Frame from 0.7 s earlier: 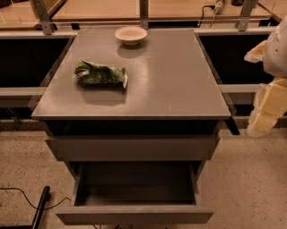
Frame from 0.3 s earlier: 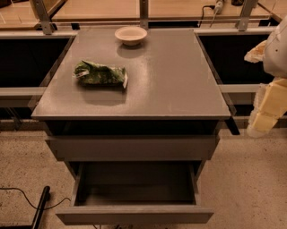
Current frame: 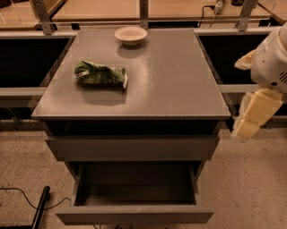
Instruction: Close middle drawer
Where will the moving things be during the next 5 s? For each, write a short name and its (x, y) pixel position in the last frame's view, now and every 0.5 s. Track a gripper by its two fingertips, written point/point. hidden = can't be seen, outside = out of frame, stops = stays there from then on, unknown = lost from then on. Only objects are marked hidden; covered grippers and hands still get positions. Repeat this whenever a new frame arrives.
robot gripper: (235, 65)/(235, 138) (198, 98)/(190, 174) (180, 114)/(168, 190) (175, 127)/(163, 201) (179, 152)/(166, 225) (180, 151)/(167, 222) (177, 161)/(163, 226) (175, 169)/(161, 227) (172, 172)/(164, 227) (167, 181)/(165, 227) (158, 204)/(159, 227)

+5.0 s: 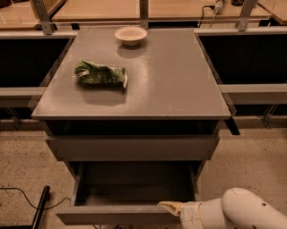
gray cabinet drawer: (135, 195) (135, 195) (135, 195) (135, 195) (135, 195) (135, 189) (135, 187) (135, 187) (135, 186) (135, 184) (135, 180)
robot gripper: (158, 204)/(159, 227) (157, 216)/(157, 226) (153, 221)/(153, 225) (147, 221)/(147, 225) (142, 222)/(142, 225) (138, 214)/(138, 218) (137, 212)/(137, 215) (138, 214)/(137, 217) (140, 212)/(140, 215) (143, 206)/(143, 208) (145, 197)/(145, 200)

